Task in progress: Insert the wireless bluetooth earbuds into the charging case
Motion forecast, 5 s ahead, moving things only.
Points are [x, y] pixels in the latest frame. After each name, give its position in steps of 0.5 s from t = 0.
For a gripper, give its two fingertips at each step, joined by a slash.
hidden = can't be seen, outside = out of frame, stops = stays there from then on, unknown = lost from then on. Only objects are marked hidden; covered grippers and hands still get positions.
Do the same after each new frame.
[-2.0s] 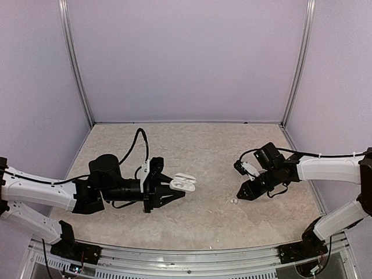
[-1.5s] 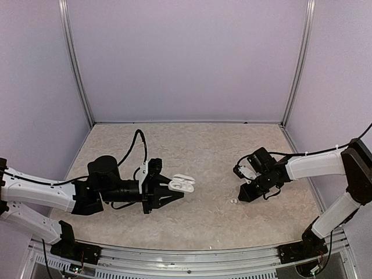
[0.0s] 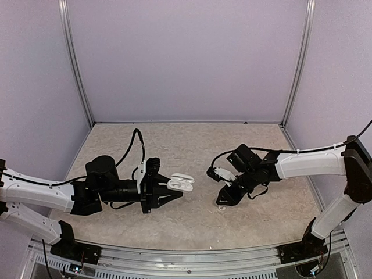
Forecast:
white earbud charging case: [181, 183] [181, 183] [181, 183] [181, 183] [181, 183] [181, 183] [181, 185] [181, 189] stops
white earbud: [221, 208] hidden hidden hidden hidden [220, 189] [204, 184] [187, 193] stops
robot's left gripper: [181, 185]/[182, 192] [181, 185]/[182, 192] [181, 185]/[182, 192] [181, 185]/[182, 192] [181, 185]/[182, 192] [181, 185]/[181, 192] [181, 187]/[181, 194] [182, 191]/[182, 199] stops
robot's right gripper: [218, 203]/[221, 200] [220, 207]/[222, 205] [220, 209]/[223, 206] [220, 208]/[223, 205] [224, 205]/[225, 204] [224, 189]/[224, 188] [211, 184]/[211, 183] [192, 194]/[192, 193] [191, 194]/[191, 194] [190, 199]/[190, 192] [192, 200]/[192, 188]

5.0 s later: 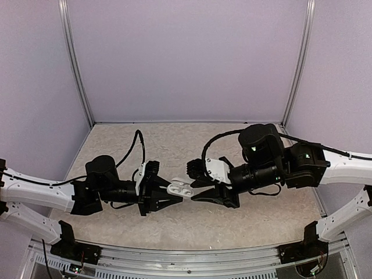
robot's right gripper: [193, 199]/[193, 187] [196, 185]/[197, 171] [186, 187]/[186, 180] [182, 187]/[182, 182] [180, 190]/[181, 186] [185, 182]/[186, 177] [182, 191]/[183, 185] [181, 189]/[182, 183] [180, 188]/[180, 187] stops

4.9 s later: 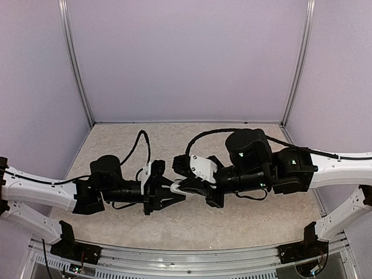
robot's right gripper: [181, 187]/[181, 186] [180, 190]/[181, 189] [181, 192]/[182, 184] [183, 187]/[184, 183] [183, 186]/[183, 185] [182, 185]/[182, 185] [181, 189]/[181, 187] [190, 172]/[191, 167] [188, 177]/[189, 173] [188, 181]/[189, 176] [186, 190]/[187, 183]

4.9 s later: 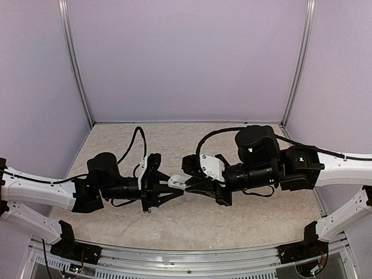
robot's right gripper: [187, 190]/[187, 184] [186, 184]/[186, 180] [182, 195]/[182, 192] [185, 187]/[186, 181] [184, 181]/[186, 176] [182, 182]/[183, 177] [183, 180]/[184, 174] [181, 186]/[182, 181] [182, 186]/[182, 183] stops

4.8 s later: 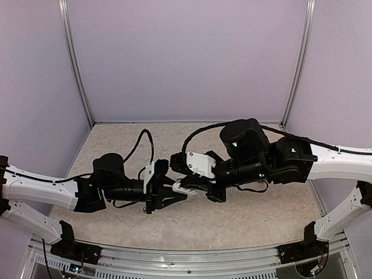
white earbud charging case: [185, 187] [185, 191] [185, 191] [185, 189] [186, 188] [186, 188] [184, 186] [180, 171] [171, 154] [163, 154] [160, 155]
robot's left gripper: [185, 188]/[186, 196] [186, 191]/[186, 199] [184, 193]/[185, 200] [185, 189]/[185, 197] [185, 190]/[186, 197] [186, 190]/[186, 198] [185, 187]/[185, 194] [182, 176]/[183, 181] [167, 147]/[170, 146] [162, 161]/[165, 159] [154, 159]/[164, 154]
robot's right gripper: [183, 184]/[183, 184] [182, 189]/[182, 189] [182, 188]/[182, 187] [181, 190]/[182, 182] [189, 184]/[190, 174] [193, 169]/[196, 160] [192, 186]/[192, 176] [194, 187]/[195, 175] [209, 173]/[221, 149] [225, 161]/[243, 148] [231, 153]/[249, 145]

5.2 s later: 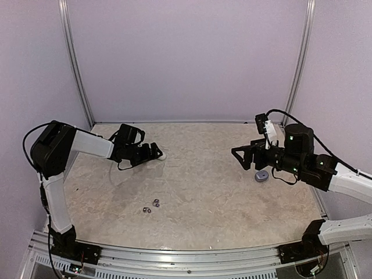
purple-grey earbud charging case: [262, 176] [262, 176] hidden hidden [247, 176] [220, 176] [206, 191] [199, 205] [195, 212] [196, 215] [196, 216]
robot's left gripper: [145, 160]/[161, 154] [142, 146]/[161, 145] [147, 136]/[163, 138] [152, 134]/[167, 138] [151, 138]/[166, 144] [168, 160]/[180, 181] [184, 185]/[188, 217] [191, 196]/[191, 221] [195, 206]/[193, 224] [197, 211]/[195, 222] [198, 212]/[196, 221]
robot's right gripper: [233, 150]/[252, 144] [248, 166]/[268, 165] [254, 177]/[273, 174] [251, 179]/[266, 175] [244, 178]/[254, 175] [213, 179]/[217, 174] [207, 199]/[201, 190] [202, 215]/[193, 205] [199, 221]/[190, 213] [201, 224]/[191, 216] [202, 224]/[192, 216]

